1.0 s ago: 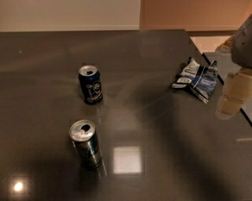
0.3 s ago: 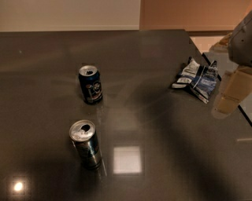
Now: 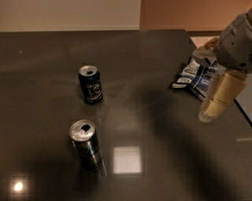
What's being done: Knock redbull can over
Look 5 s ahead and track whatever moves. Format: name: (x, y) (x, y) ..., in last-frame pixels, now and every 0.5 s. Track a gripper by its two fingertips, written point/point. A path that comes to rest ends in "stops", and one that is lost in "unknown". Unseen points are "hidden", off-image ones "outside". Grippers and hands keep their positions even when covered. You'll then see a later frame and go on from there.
slim blue and silver Red Bull can: (87, 144) (87, 144) (87, 144) (87, 144) (87, 144) (87, 144) (87, 144) (87, 144) (89, 141) (102, 129) (119, 123)
robot gripper: (204, 120)/(194, 55) (176, 135)/(164, 64) (146, 153)/(134, 77) (119, 169)/(109, 90) (98, 180)/(91, 100) (89, 185)/(83, 104) (84, 187)/(78, 105) (76, 162)/(74, 122) (75, 148)/(75, 123) (88, 135)/(88, 110) (106, 129)/(104, 105)

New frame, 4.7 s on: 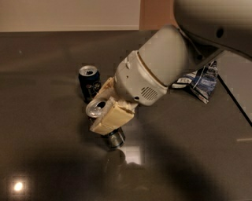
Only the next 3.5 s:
slim blue and silver Red Bull can: (106, 124) (125, 122) (144, 119) (151, 120) (154, 121) (154, 122) stops
robot gripper: (92, 130)/(92, 106) (113, 129)/(110, 104) (133, 128)/(128, 103) (141, 131)/(134, 106) (145, 135)/(135, 110) (146, 137)/(136, 113) (147, 140)/(137, 117) (147, 142)/(138, 119)

